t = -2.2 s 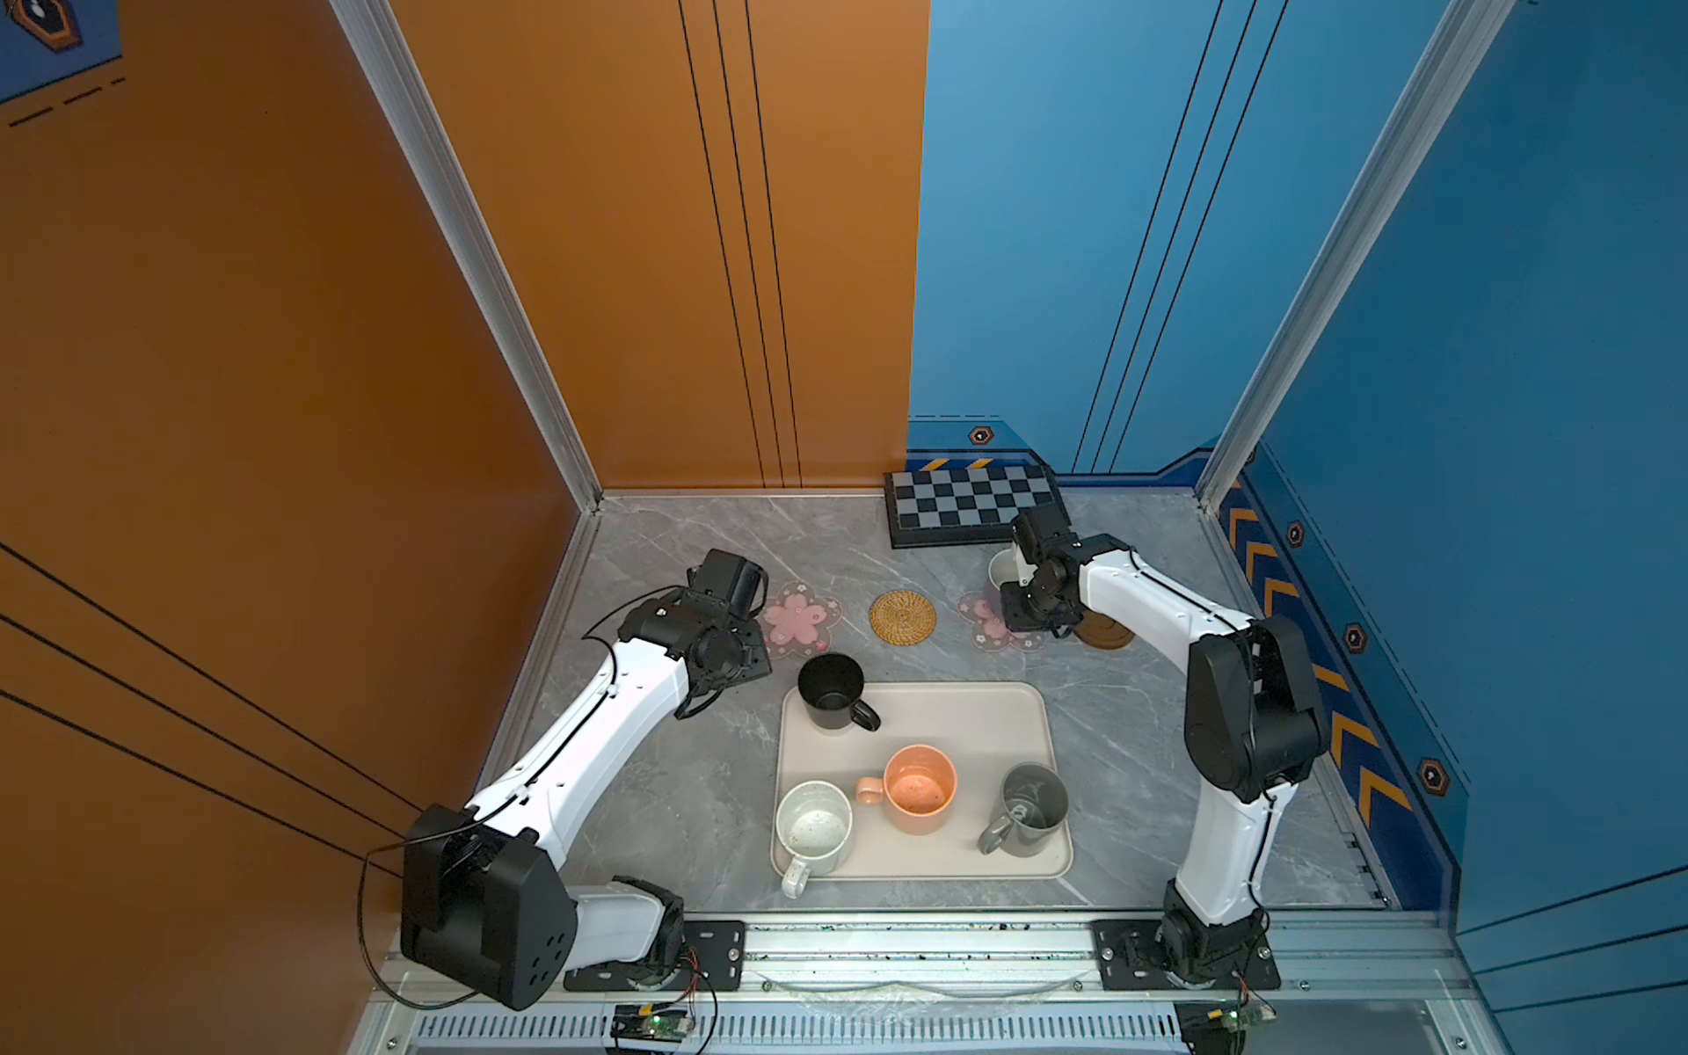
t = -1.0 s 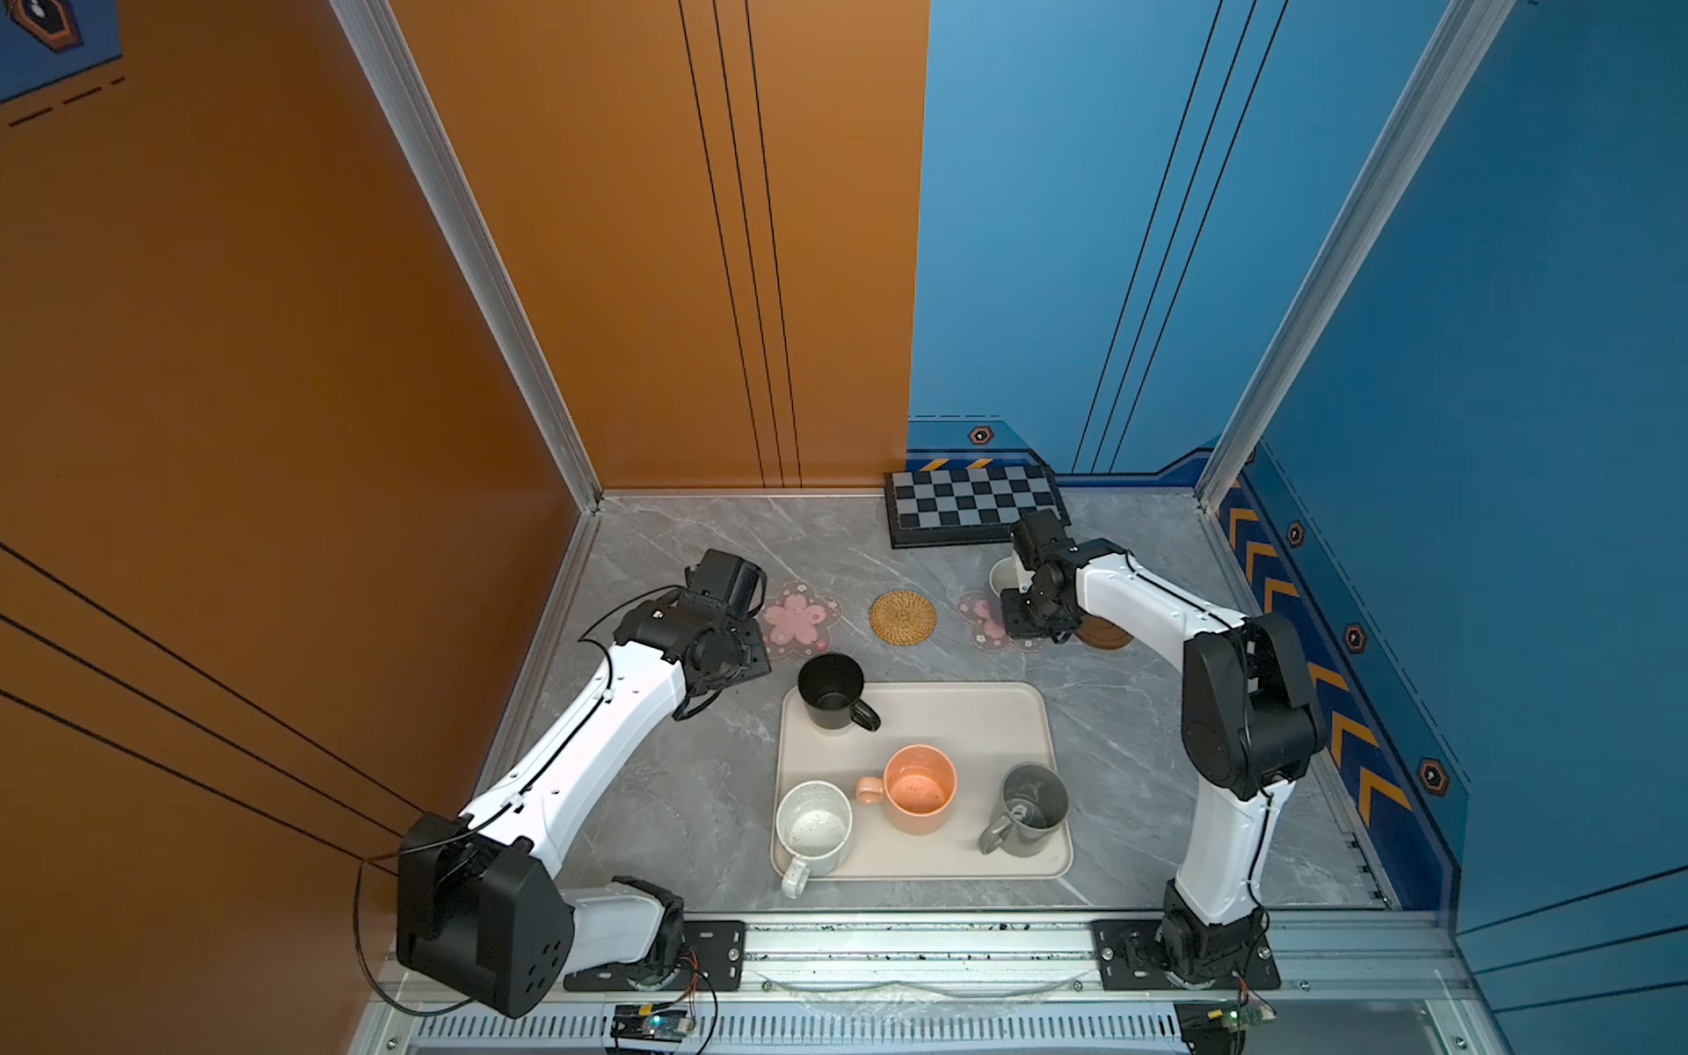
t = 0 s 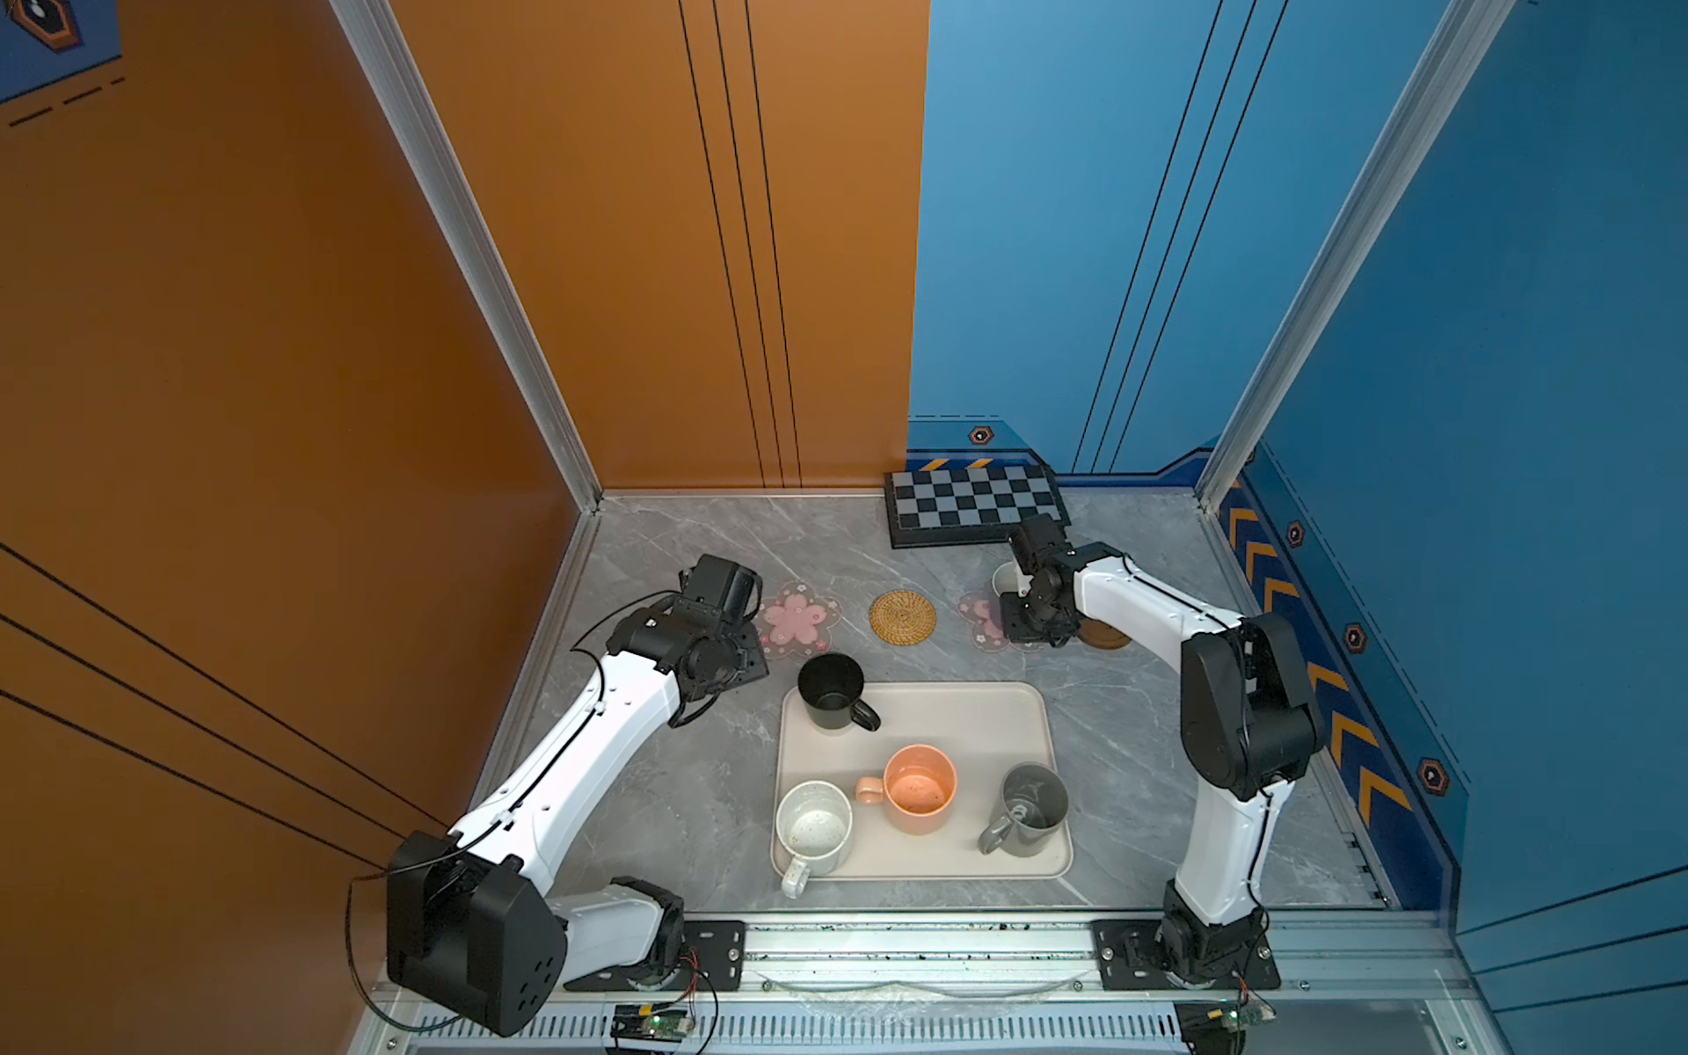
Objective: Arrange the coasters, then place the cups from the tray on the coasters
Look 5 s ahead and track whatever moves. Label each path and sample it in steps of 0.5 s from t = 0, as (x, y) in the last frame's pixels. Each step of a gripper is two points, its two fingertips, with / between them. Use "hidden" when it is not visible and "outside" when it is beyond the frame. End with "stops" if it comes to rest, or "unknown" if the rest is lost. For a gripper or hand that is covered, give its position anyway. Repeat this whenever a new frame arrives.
robot's left gripper: (714, 673)/(754, 659) (720, 674)/(759, 661) (732, 687)/(773, 674) (786, 704)/(829, 697) (826, 717)/(873, 712) (844, 720)/(889, 708) (843, 722)/(883, 708) (824, 739)/(861, 727) (799, 745)/(838, 737) (774, 738)/(815, 735) (798, 737)/(837, 742)
robot's right gripper: (1015, 633)/(1028, 633) (1009, 635)/(1035, 634) (1014, 634)/(1042, 634) (1034, 636)/(1067, 636) (1055, 648)/(1090, 648) (1071, 661)/(1108, 662) (1084, 663)/(1123, 666) (1085, 675)/(1124, 679) (1081, 676)/(1119, 680) (1067, 681)/(1105, 686) (1066, 680)/(1104, 687)

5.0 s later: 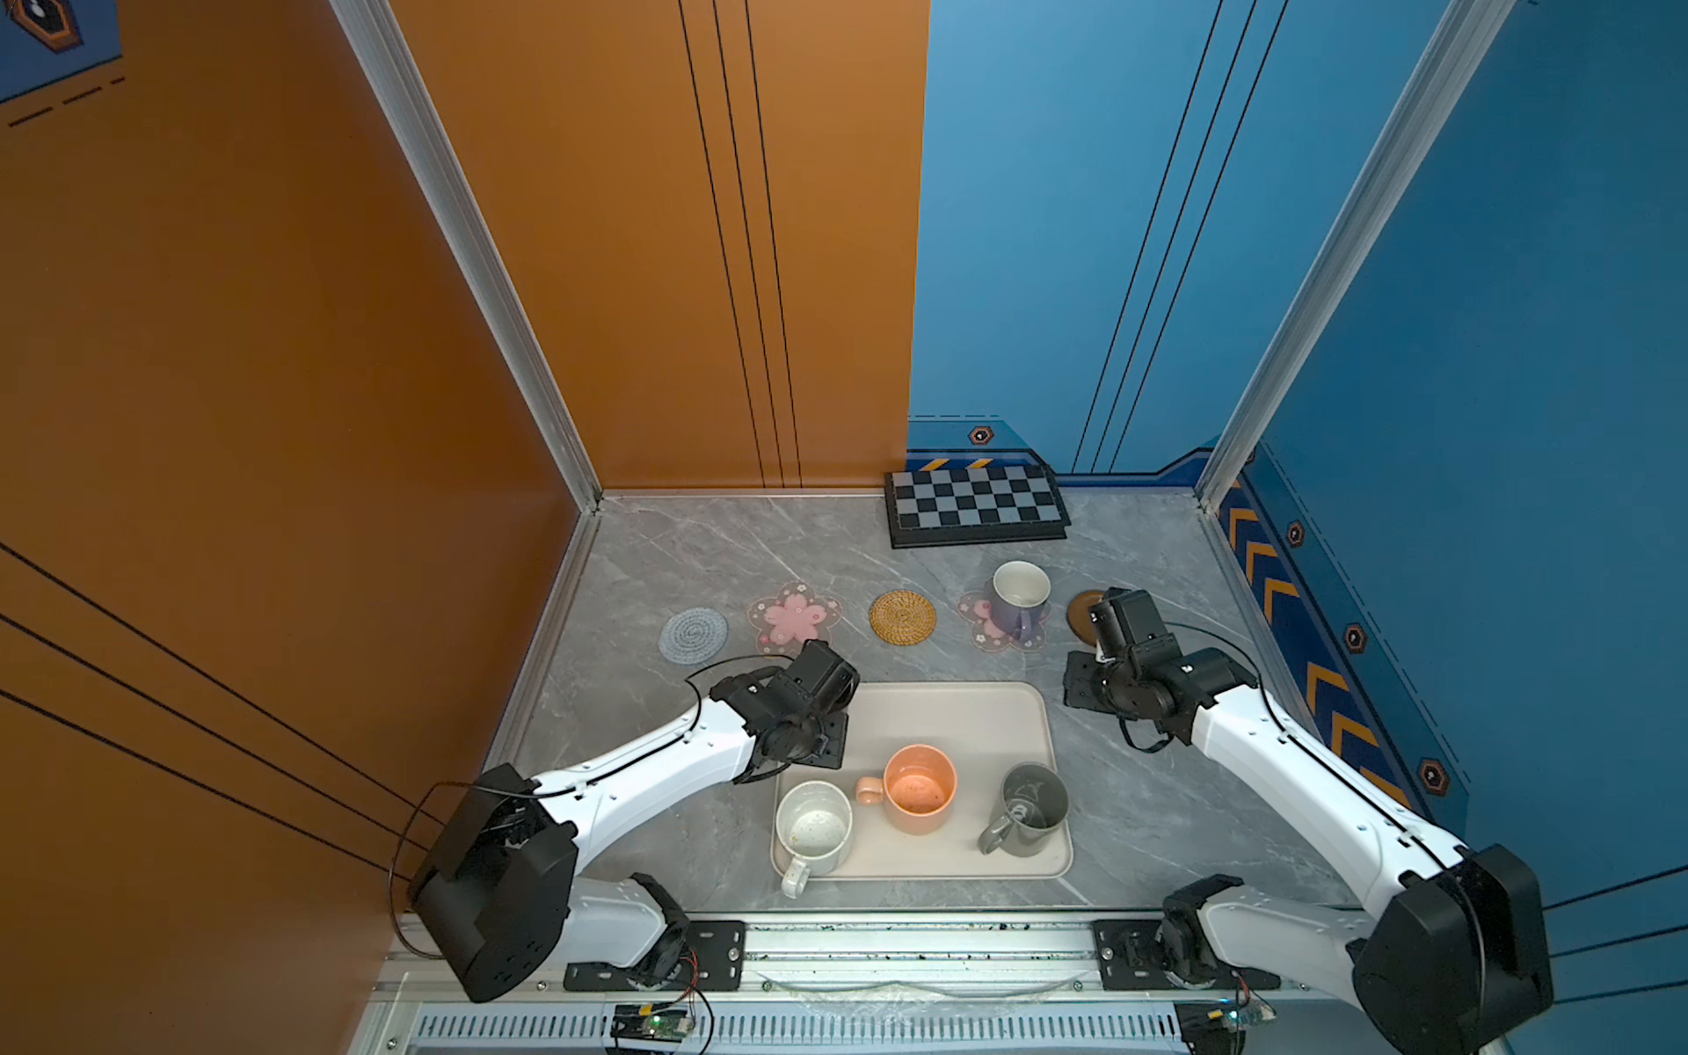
robot's left gripper: (798, 737)/(837, 742) (802, 732)/(834, 735) (797, 731)/(829, 733) (798, 731)/(821, 733) (804, 737)/(813, 738) (804, 739)/(813, 740) (799, 721)/(808, 723) (781, 672)/(790, 673) (766, 641)/(775, 641) (779, 627)/(787, 627) (785, 622)/(794, 621)

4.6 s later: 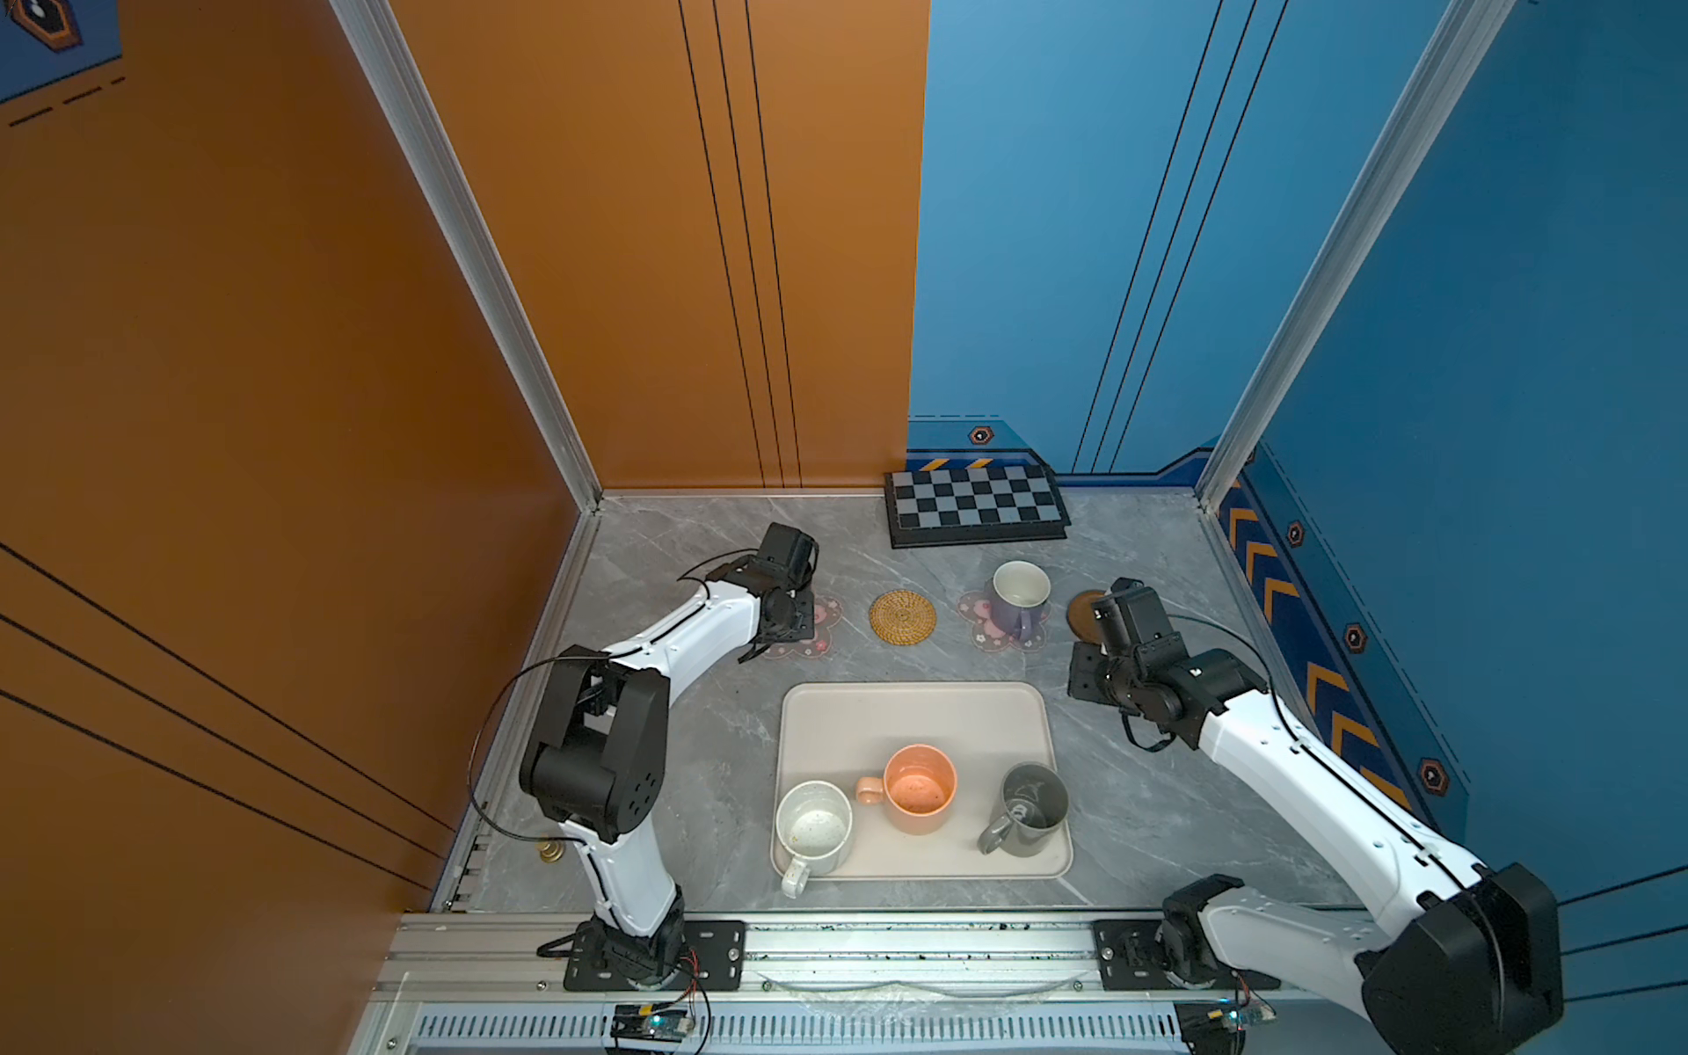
robot's left gripper: (782, 624)/(790, 624) (786, 621)/(794, 620) (791, 627)/(799, 627) (791, 627)/(799, 626) (794, 629)/(803, 628) (788, 627)/(810, 624) (777, 626)/(807, 622) (773, 657)/(807, 656) (769, 671)/(806, 673) (771, 674)/(809, 678) (784, 679)/(822, 686)
robot's right gripper: (1073, 667)/(1111, 674) (1079, 665)/(1118, 673) (1078, 665)/(1117, 674) (1078, 666)/(1117, 674) (1077, 668)/(1117, 676) (1076, 673)/(1116, 681) (1077, 673)/(1118, 682) (1077, 685)/(1119, 692) (1095, 695)/(1140, 702) (1104, 718)/(1151, 724) (1112, 728)/(1158, 736)

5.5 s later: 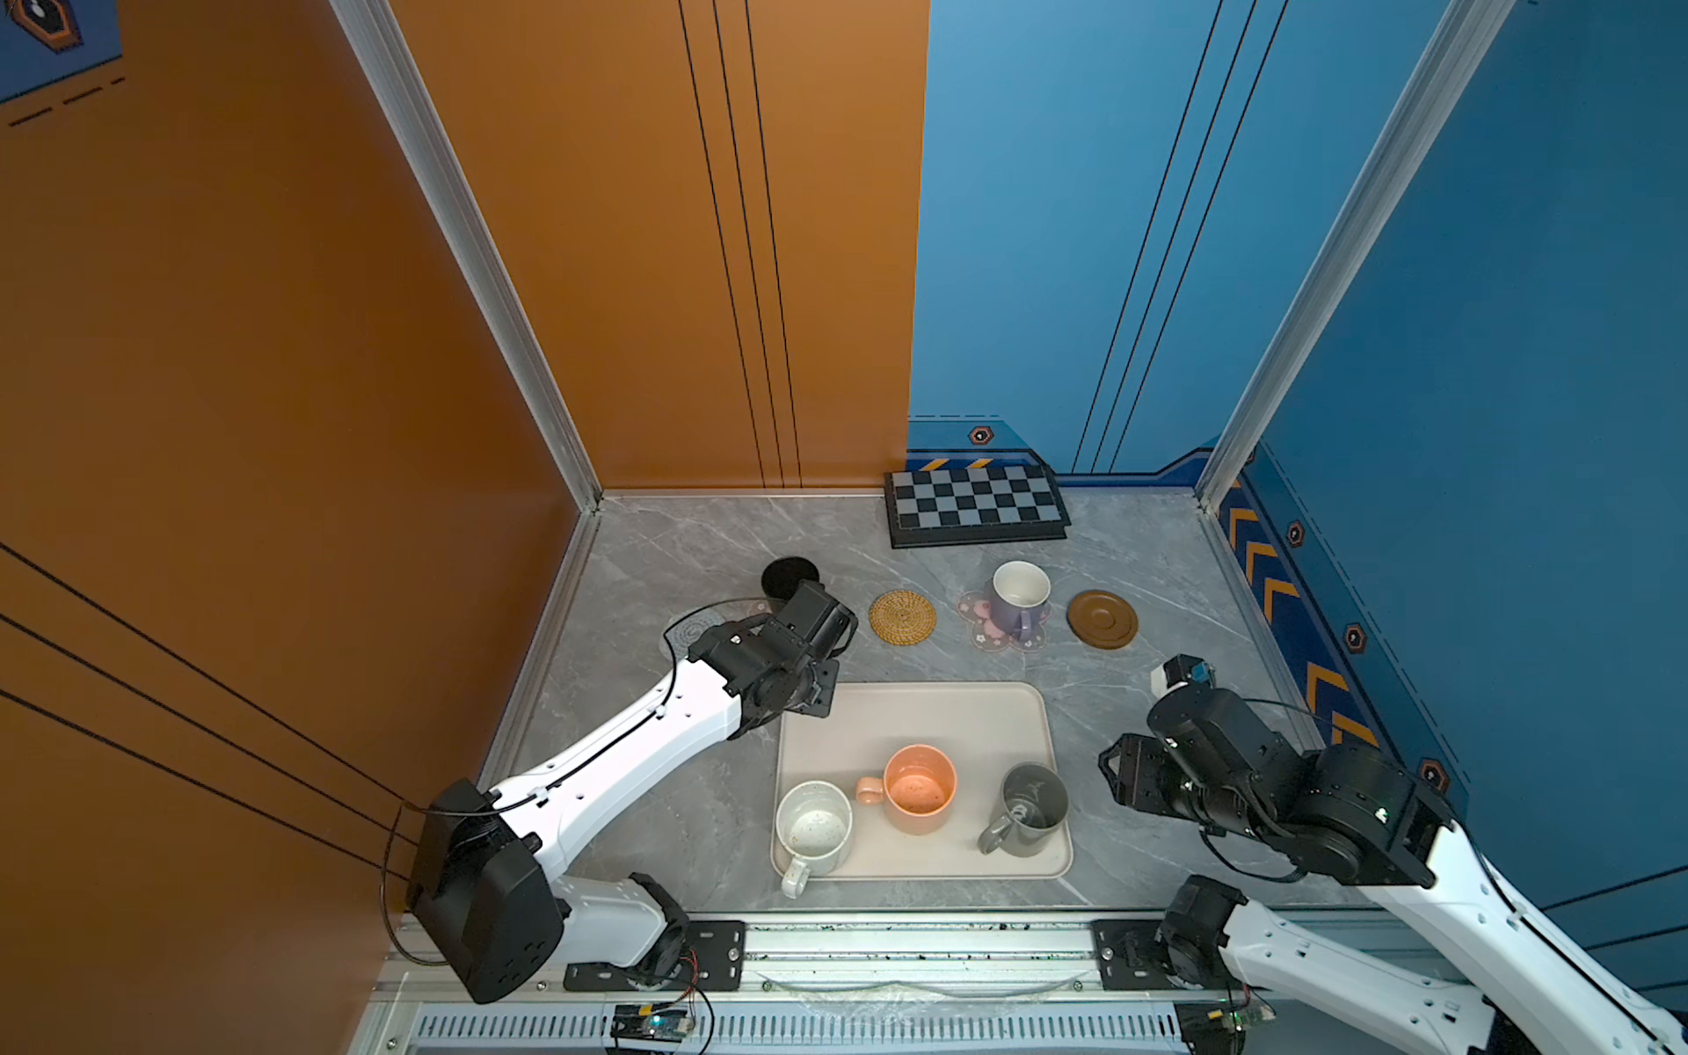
robot's right gripper: (1100, 762)/(1141, 770) (1079, 790)/(1116, 796) (1016, 826)/(1029, 824) (970, 832)/(973, 831) (969, 822)/(970, 822) (978, 821)/(979, 821) (997, 837)/(999, 837) (1007, 834)/(1008, 834) (988, 829)/(994, 828) (1000, 858)/(1021, 851) (1033, 861)/(1069, 853)

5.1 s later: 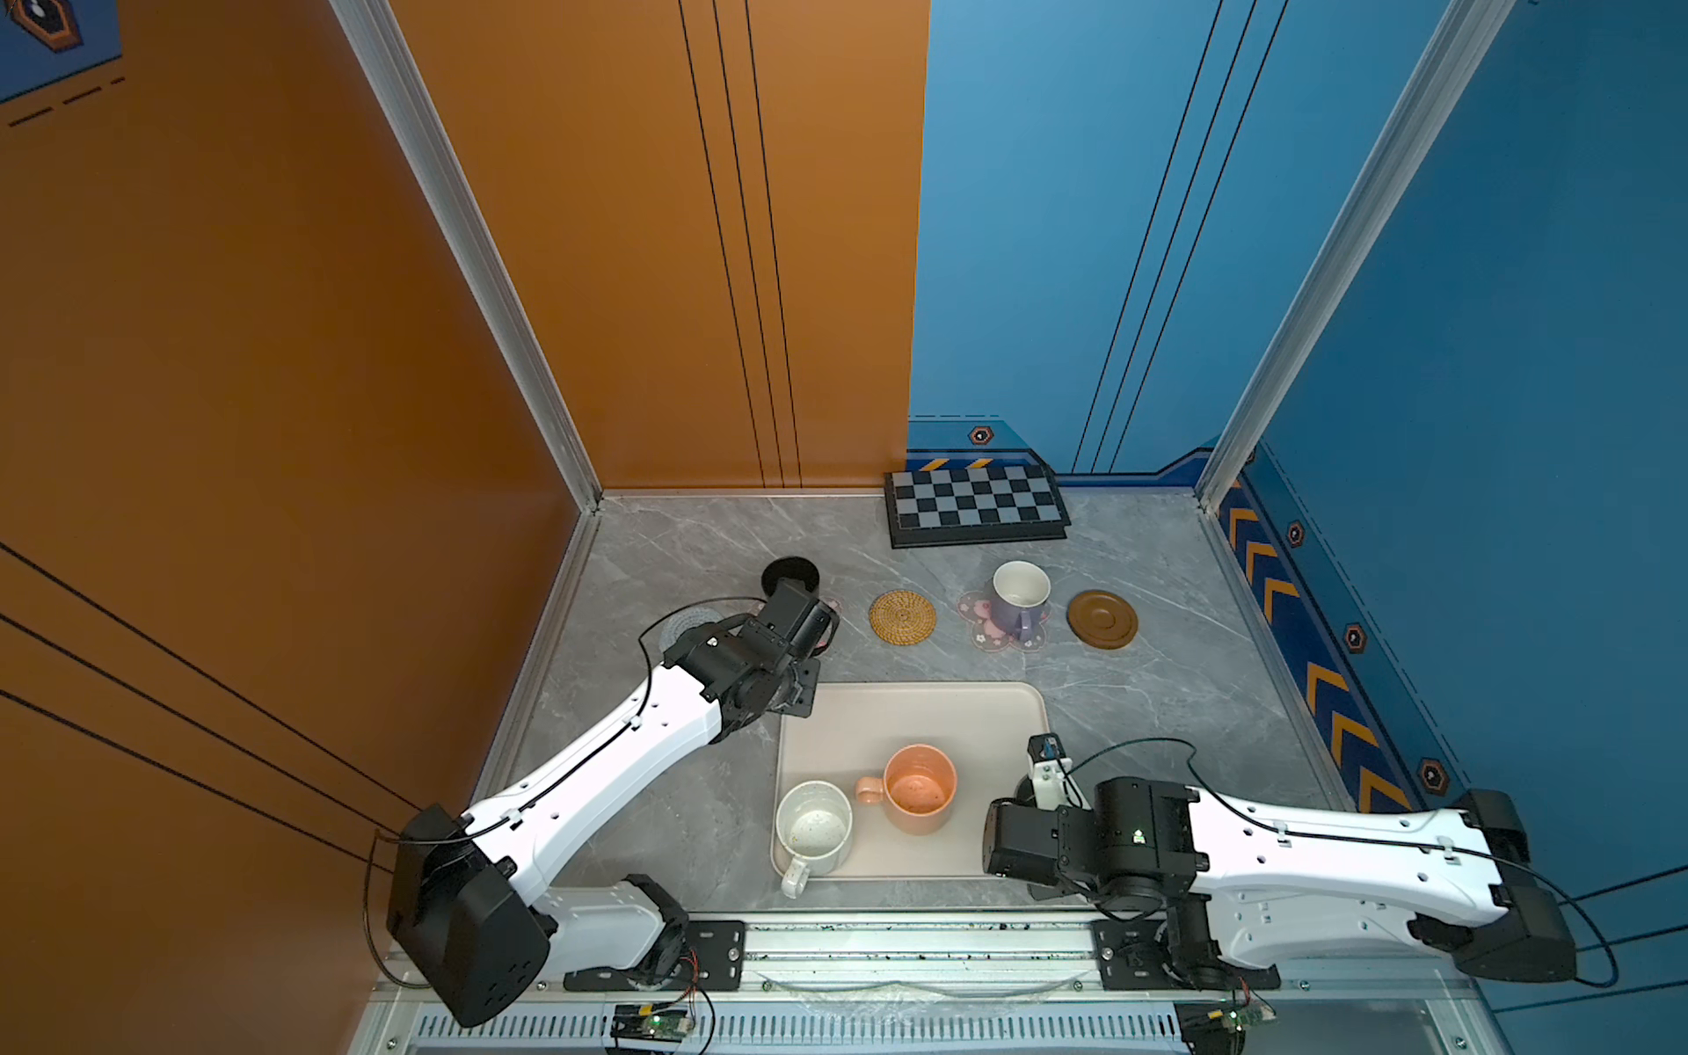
gray mug: (1026, 807) (1026, 807) (1026, 807) hidden (1012, 774) (1000, 745) (1001, 740) stops
robot's right gripper: (1032, 856)/(1069, 849) (1008, 861)/(1044, 855) (1033, 857)/(1063, 856) (1036, 840)/(1055, 837) (1030, 808)/(1047, 802) (1002, 787)/(1022, 779) (1012, 768)/(1032, 762) (1011, 772)/(1025, 768) (1012, 771)/(1020, 768) stops

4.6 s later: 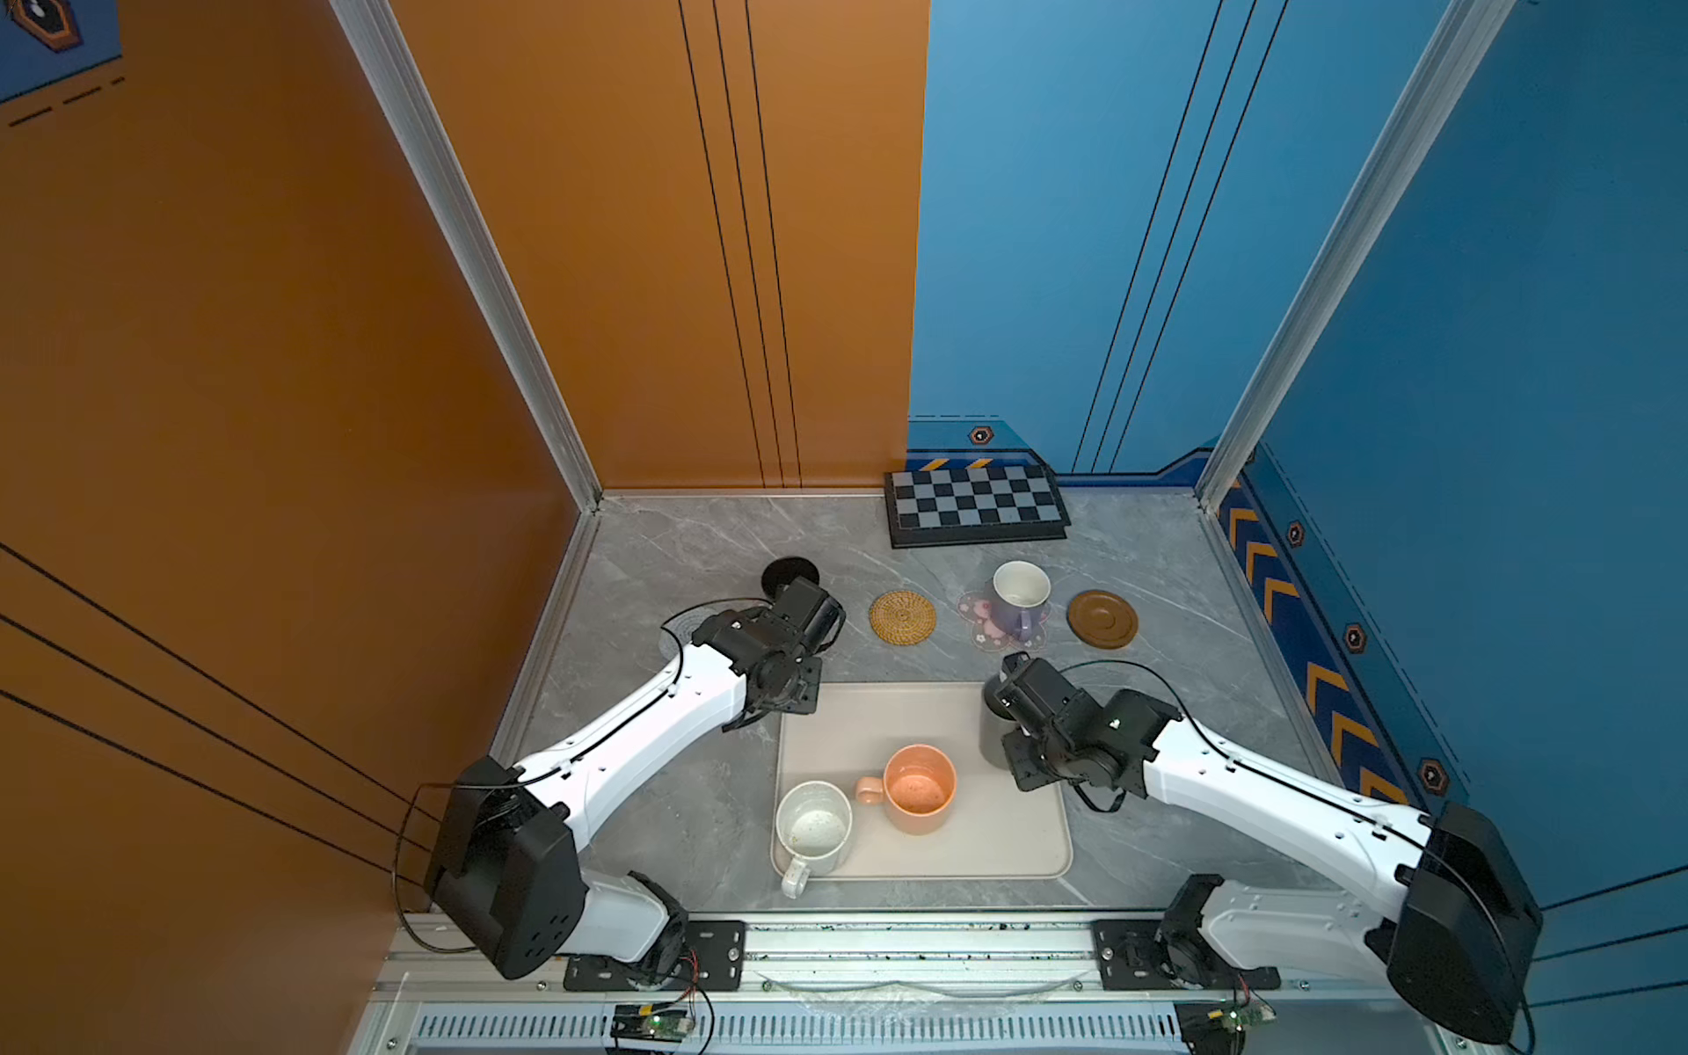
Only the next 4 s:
gray mug: (1010, 720) (1008, 733) (1001, 731) (1000, 724) (1035, 701) (1084, 665) (1105, 631) (1121, 609) (1127, 600)
robot's left gripper: (766, 687)/(797, 690) (764, 691)/(795, 694) (763, 689)/(794, 692) (757, 688)/(788, 691) (756, 688)/(787, 691) (756, 689)/(787, 691) (756, 678)/(787, 679) (759, 656)/(789, 657) (770, 634)/(799, 635)
robot's right gripper: (1021, 753)/(1029, 750) (1017, 763)/(1025, 760) (1006, 762)/(1026, 755) (1008, 758)/(1015, 755) (1035, 733)/(1043, 731) (1083, 702)/(1091, 701) (1105, 661)/(1114, 661) (1119, 640)/(1127, 639) (1129, 622)/(1137, 622)

